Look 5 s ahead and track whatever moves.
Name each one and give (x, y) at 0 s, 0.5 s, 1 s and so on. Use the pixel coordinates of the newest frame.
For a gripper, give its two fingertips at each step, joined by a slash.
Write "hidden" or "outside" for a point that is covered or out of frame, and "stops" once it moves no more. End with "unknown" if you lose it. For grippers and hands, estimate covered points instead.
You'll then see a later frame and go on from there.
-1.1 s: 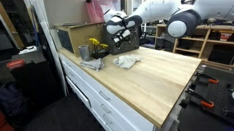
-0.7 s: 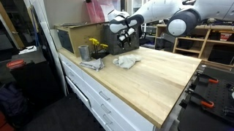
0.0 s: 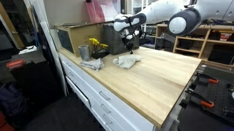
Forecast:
crumpled white cloth: (127, 61) (127, 61) (128, 59) (132, 57) (136, 57) (137, 58) (137, 59) stops
gripper: (132, 54)/(132, 54) (132, 60)/(132, 60) (132, 57)/(132, 57) (137, 55)/(137, 55) (141, 55)/(141, 55) (141, 57)/(141, 57) (140, 59)/(140, 59) (137, 58)/(137, 58) (140, 56)/(140, 56) (145, 57)/(145, 57) (147, 58)/(147, 58)

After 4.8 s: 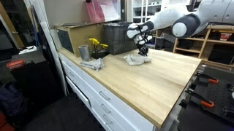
crumpled white cloth: (137, 60) (139, 59) (145, 56) stops
gripper: (147, 58)/(147, 58) (149, 57)/(149, 57) (155, 54)/(155, 54) (156, 48)/(152, 51) (153, 42)/(147, 46) (149, 39)/(143, 43) (148, 39)/(142, 43) (149, 33)/(143, 36) (148, 24)/(142, 26) (145, 19)/(139, 20) (144, 13)/(137, 14)

